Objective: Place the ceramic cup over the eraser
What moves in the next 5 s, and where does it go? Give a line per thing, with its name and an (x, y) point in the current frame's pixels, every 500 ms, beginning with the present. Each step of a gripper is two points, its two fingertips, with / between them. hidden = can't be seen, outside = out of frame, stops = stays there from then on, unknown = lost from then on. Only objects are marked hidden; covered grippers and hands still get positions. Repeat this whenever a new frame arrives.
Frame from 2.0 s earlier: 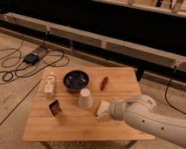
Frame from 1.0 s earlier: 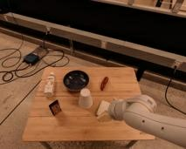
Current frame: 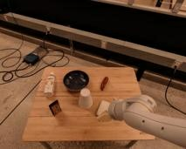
white ceramic cup: (85, 99) (85, 99) (85, 99) (85, 99) (85, 99) (85, 99) (85, 99) (85, 99) (86, 98) (85, 96) (79, 94)
robot's right gripper: (98, 118)/(110, 100) (97, 117)/(108, 98) (94, 109)/(102, 91) (92, 104)/(98, 86) (90, 101)/(94, 84) (85, 103)/(89, 85) (83, 104)/(86, 87) (83, 102)/(85, 90) (84, 97)/(85, 94) (85, 92)/(85, 91) (80, 89)/(80, 88)

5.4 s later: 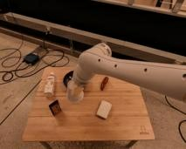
white ceramic cup: (75, 92) (66, 96) (61, 98) (57, 100) (54, 102) (53, 103) (52, 104) (52, 106) (52, 108) (54, 110) (58, 112)
robot's right gripper: (73, 89)/(73, 87) (64, 93)/(64, 91) (59, 95)/(58, 93) (54, 96)/(54, 95) (51, 99)/(50, 97) (49, 100)/(48, 99) (49, 102)/(49, 100) (50, 109)/(47, 102) (51, 115)/(44, 98) (52, 112)/(46, 96) (53, 112)/(48, 96)

